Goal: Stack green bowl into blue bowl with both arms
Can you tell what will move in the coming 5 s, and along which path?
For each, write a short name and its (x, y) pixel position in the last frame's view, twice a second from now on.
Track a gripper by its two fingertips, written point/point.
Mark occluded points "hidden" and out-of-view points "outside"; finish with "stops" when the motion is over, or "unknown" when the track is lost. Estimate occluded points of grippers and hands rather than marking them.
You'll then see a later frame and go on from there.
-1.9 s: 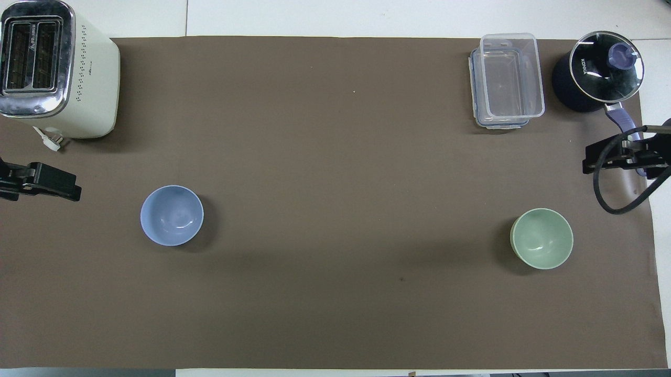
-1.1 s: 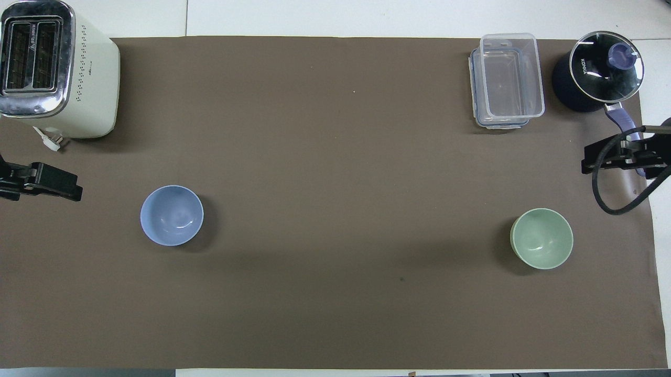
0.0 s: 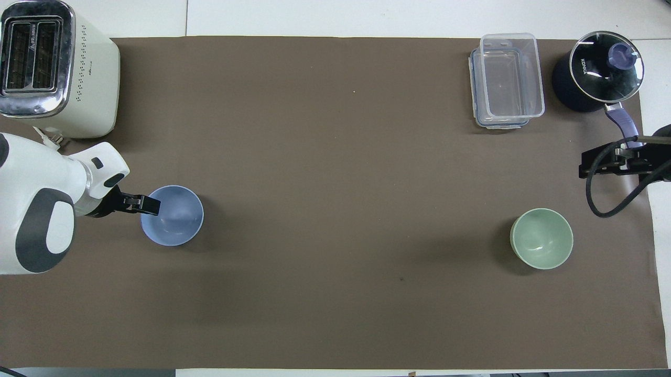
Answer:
blue bowl: (172, 216) (172, 216) (175, 216) (174, 217) (280, 202) (320, 214) (333, 221) stops
green bowl: (542, 239) (542, 239) (542, 239) (542, 239) (542, 239) (541, 224) (512, 217) (443, 217) (377, 217) (350, 213) (338, 212)
robot's left gripper: (152, 208)/(111, 205) (163, 217)/(128, 214) (157, 221)/(142, 219) (148, 202)/(147, 202) (265, 203)/(263, 204) (305, 222)/(304, 223) (310, 224)/(303, 225) (258, 177)/(218, 189) (113, 168)/(64, 173) (98, 180)/(45, 183) (72, 188)/(13, 190)
robot's right gripper: (641, 176)/(583, 170) (620, 213)/(572, 206) (597, 225)/(554, 222) (593, 235)/(556, 235) (572, 239)/(561, 239) (575, 230)/(573, 230) (541, 213)/(539, 213) (467, 217)/(465, 217) (397, 222)/(395, 222) (379, 215)/(377, 215) (364, 217)/(362, 217)

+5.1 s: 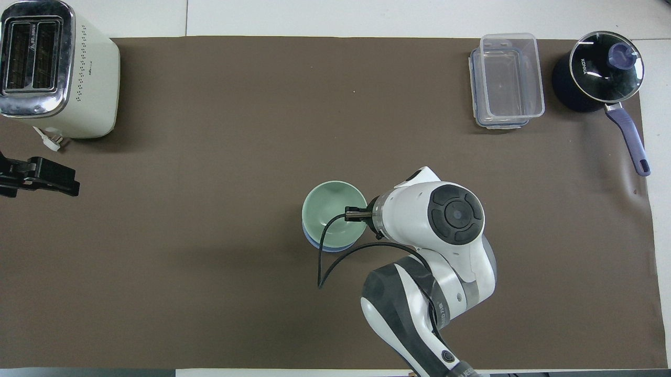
robot's left gripper: (75, 190)/(16, 191) (76, 187)/(17, 188) (77, 186)/(18, 187) (78, 180)/(19, 182) stops
robot's right gripper: (362, 219)/(360, 219) (361, 221)/(359, 221) (364, 222)/(356, 221) (398, 215)/(359, 211) (496, 187)/(453, 180) (565, 179)/(516, 169) (605, 180)/(553, 170) (634, 171)/(575, 162) (657, 171)/(598, 167) (667, 167)/(606, 164) (663, 160)/(602, 156)

